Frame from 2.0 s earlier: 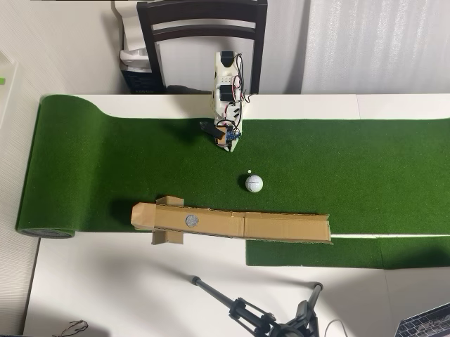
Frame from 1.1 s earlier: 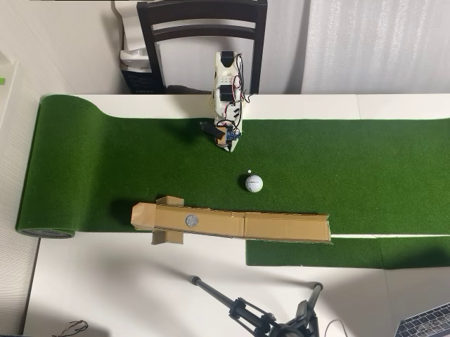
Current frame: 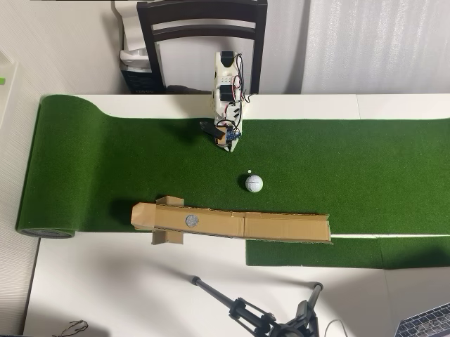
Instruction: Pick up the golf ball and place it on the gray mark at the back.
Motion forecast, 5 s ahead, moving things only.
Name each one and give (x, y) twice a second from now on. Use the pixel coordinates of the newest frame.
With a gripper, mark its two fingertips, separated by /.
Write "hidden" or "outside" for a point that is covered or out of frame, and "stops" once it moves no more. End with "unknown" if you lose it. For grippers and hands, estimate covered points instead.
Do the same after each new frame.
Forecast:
gripper: (228, 156)/(228, 156) (228, 156)/(228, 156) (228, 156)/(228, 156) (228, 158)/(230, 151) (237, 155)/(238, 143) (251, 167)/(247, 147) (267, 176)/(263, 155) (272, 190)/(268, 167) (272, 194)/(268, 171) stops

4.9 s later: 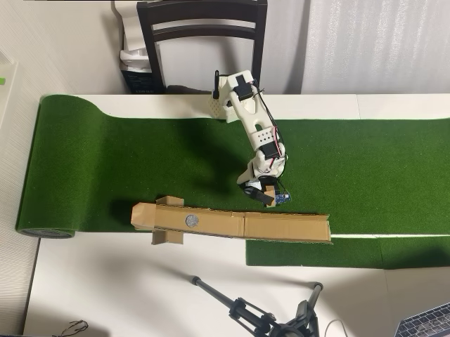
white golf ball: (254, 184) (254, 184) (254, 184) (254, 184) (255, 185) (255, 189) (235, 193) (217, 203) (198, 213) (195, 215) (196, 218)
gripper: (268, 192)/(265, 168) (267, 194)/(266, 171) (266, 193)/(265, 170) (266, 194)/(265, 174) (265, 194)/(265, 179) (271, 201)/(271, 186) (241, 208)/(240, 193) (208, 223)/(207, 209) (202, 229)/(201, 214) (202, 230)/(201, 216) (202, 229)/(200, 207)

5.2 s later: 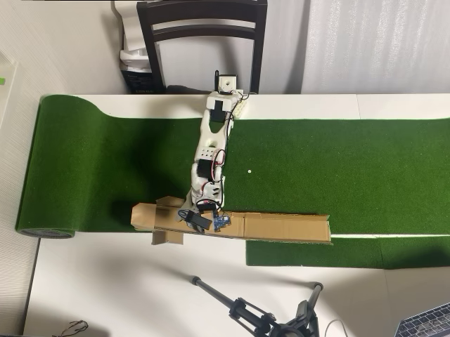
white golf ball: (196, 220) (265, 227) (354, 233) (427, 232) (449, 231) stops
gripper: (204, 229)/(203, 207) (219, 218)/(213, 199) (227, 174)/(219, 165) (222, 129)/(218, 127) (224, 133)/(222, 132) (243, 159)/(239, 149) (242, 160)/(243, 149) (231, 159)/(232, 158) stops

